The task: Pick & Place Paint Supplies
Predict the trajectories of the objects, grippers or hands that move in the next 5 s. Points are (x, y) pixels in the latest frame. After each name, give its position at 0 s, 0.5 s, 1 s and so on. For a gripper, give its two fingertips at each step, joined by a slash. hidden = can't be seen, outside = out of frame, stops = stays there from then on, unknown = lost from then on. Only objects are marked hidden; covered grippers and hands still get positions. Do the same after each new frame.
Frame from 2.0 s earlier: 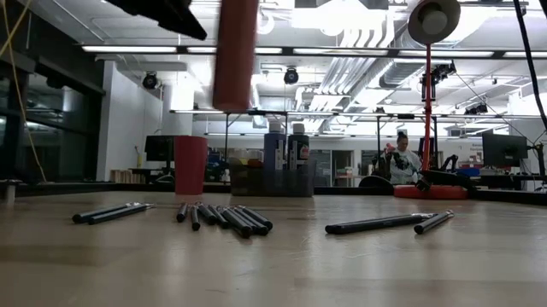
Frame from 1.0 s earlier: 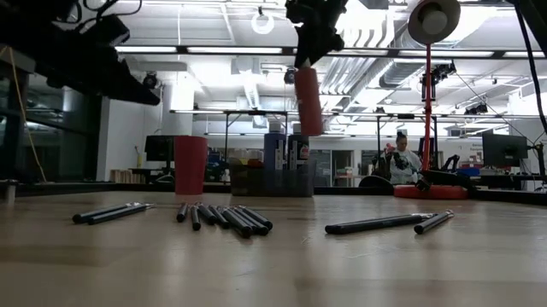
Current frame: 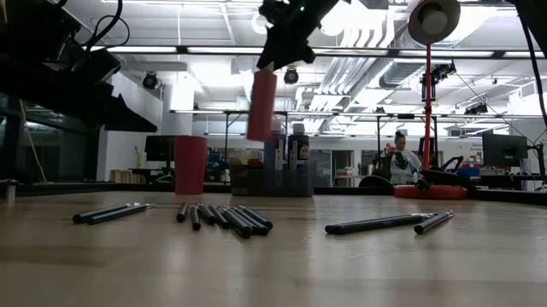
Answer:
red paint bottle: (262, 103) (262, 114) (262, 129) (266, 132) (267, 145) (268, 150) (269, 155) stops
robot's left gripper: (156, 130)/(156, 130) (156, 132)/(156, 132) (156, 133)/(156, 133) (154, 135)/(154, 135) (155, 135)/(155, 135) (155, 135)/(155, 135) (155, 135)/(155, 135) (154, 136)/(154, 136) (153, 139)/(153, 139) (148, 143)/(148, 143) (146, 126)/(146, 126)
robot's right gripper: (260, 65)/(265, 70) (259, 78)/(265, 81) (256, 91)/(263, 94) (261, 97)/(268, 99) (261, 110)/(267, 112) (263, 124)/(270, 125) (260, 124)/(270, 126) (264, 88)/(279, 98) (329, 65)/(343, 77) (402, 48)/(397, 64) (477, 103)/(445, 118)

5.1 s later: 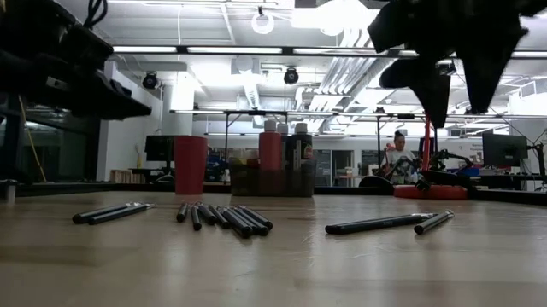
black paintbrush: (434, 222) (434, 222) (434, 222) (434, 222) (433, 222) (433, 222) (428, 219) (411, 197) (363, 122) (301, 80) (259, 40)
black paintbrush: (383, 223) (383, 223) (383, 223) (383, 223) (383, 223) (383, 223) (369, 219) (321, 202) (358, 197) (368, 195) (368, 195)
black paintbrush: (375, 223) (375, 223) (375, 223) (375, 223) (375, 223) (375, 223) (361, 218) (310, 201) (326, 196) stops
robot's left gripper: (148, 117)/(148, 117) (145, 84)/(145, 84) (145, 85)/(145, 85) (145, 85)/(145, 85) (145, 85)/(145, 85) (145, 85)/(145, 85) (145, 85)/(145, 85) (145, 85)/(145, 85) (158, 66)/(157, 66) (195, 39)/(193, 21) (234, 43)/(233, 11)
robot's right gripper: (479, 115)/(443, 128) (485, 172)/(439, 176) (483, 203)/(434, 200) (475, 216)/(427, 210) (468, 215)/(442, 212) (466, 219)/(454, 218) (466, 221)/(464, 221) (467, 195)/(467, 195) (411, 112)/(411, 112) (331, 68)/(331, 68) (285, 32)/(285, 32)

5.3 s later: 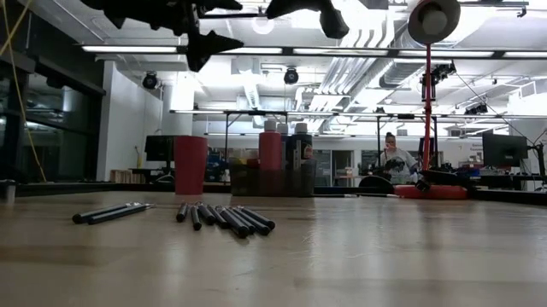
black paintbrush: (233, 15) (230, 12) (223, 19) (220, 27) (218, 39) (216, 59) (198, 88) (195, 116) hidden hidden hidden
robot's left gripper: (245, 44)/(243, 8) (255, 33)/outside (260, 31)/(260, 16) (261, 25)/(261, 24) (263, 31)/(263, 31) (245, 50)/(245, 49) (213, 82)/(213, 82) (214, 110)/(214, 110) (212, 111)/(215, 110) (213, 91)/(216, 88) (213, 69)/(214, 66)
robot's right gripper: (270, 15)/(270, 15) (263, 12)/(263, 12) (259, 9)/(259, 9) (260, 9)/(260, 9) (266, 13)/(266, 3) (293, 26)/(304, 16) (294, 27)/(306, 18) (295, 33)/(307, 24) (296, 34)/(307, 24) (315, 44)/(332, 43) (375, 117)/(389, 113)

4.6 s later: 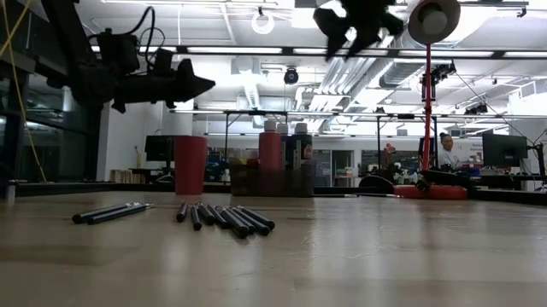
black paintbrush: (368, 195) (368, 195) (368, 195) (368, 195) (368, 195) (368, 195) (369, 195) (372, 192) (378, 186) (383, 167) (367, 116)
robot's left gripper: (213, 85)/(215, 82) (213, 69)/(214, 65) (213, 68)/(215, 65) (215, 68)/(216, 65) (215, 70)/(216, 67) (216, 73)/(217, 69) (216, 73)/(217, 69) (216, 73)/(217, 69) (216, 73)/(217, 69) (216, 72)/(217, 68) (227, 42)/(226, 39)
robot's right gripper: (327, 60)/(343, 60) (376, 127)/(390, 124) (391, 174)/(403, 171) (387, 185)/(399, 183) (394, 200)/(407, 197) (401, 200)/(410, 198) (406, 204)/(410, 203) (404, 204)/(406, 203) (403, 202)/(403, 202) (411, 171)/(411, 171) (405, 122)/(405, 122)

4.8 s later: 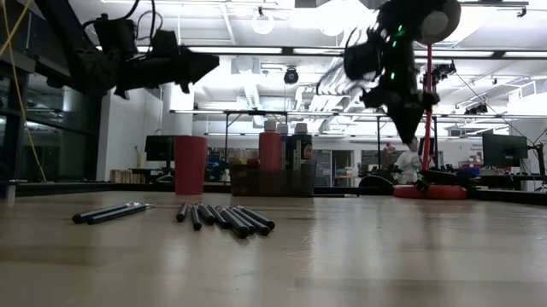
black paintbrush: (385, 143) (341, 75) (318, 44) (296, 13) (284, 17) (281, 21) (278, 27) (277, 29) (247, 55) (218, 82) (202, 95)
robot's left gripper: (220, 61)/(220, 57) (238, 18)/(236, 19) (263, 18)/(262, 32) (286, 1)/(285, 30) outside/(288, 31) (292, 7)/(288, 29) (290, 19)/(289, 21) (287, 27)/(287, 28) (259, 49)/(259, 50) (230, 67)/(230, 67) (210, 75)/(210, 75)
robot's right gripper: (410, 144)/(410, 144) (359, 77)/(359, 77) (309, 14)/(309, 14) (302, 7)/(302, 7) (286, 8)/(286, 8) (286, 10)/(286, 10) (286, 11)/(286, 11) outside/(289, 10) outside/(304, 12) (312, 5)/(313, 31) (313, 18)/(316, 41)

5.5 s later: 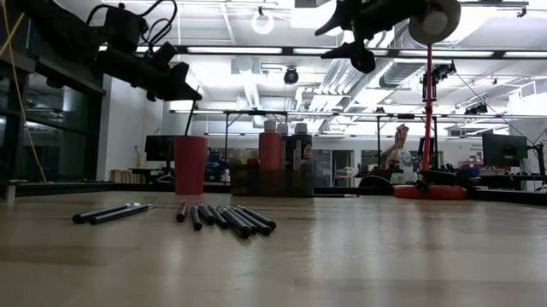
black paintbrush: (325, 195) (325, 195) (325, 195) (325, 195) (325, 195) (325, 195) (325, 195) (325, 195) (344, 185) (365, 165) (376, 120)
robot's left gripper: (200, 98)/(202, 98) (198, 97)/(202, 96) (206, 78)/(210, 76) (208, 78)/(211, 76) (208, 78)/(211, 76) (207, 83)/(210, 81) (207, 84)/(210, 82) (207, 84)/(210, 82) (207, 84)/(210, 82) (208, 83)/(211, 82) (222, 62)/(223, 65)
robot's right gripper: (315, 34)/(320, 55) (326, 60)/(333, 76) (354, 117)/(358, 120) (365, 172)/(359, 172) (367, 193)/(361, 192) (362, 200)/(357, 198) (362, 204)/(359, 203) (360, 204)/(360, 204) (370, 187)/(370, 187) (407, 160)/(407, 160) (370, 103)/(370, 103)

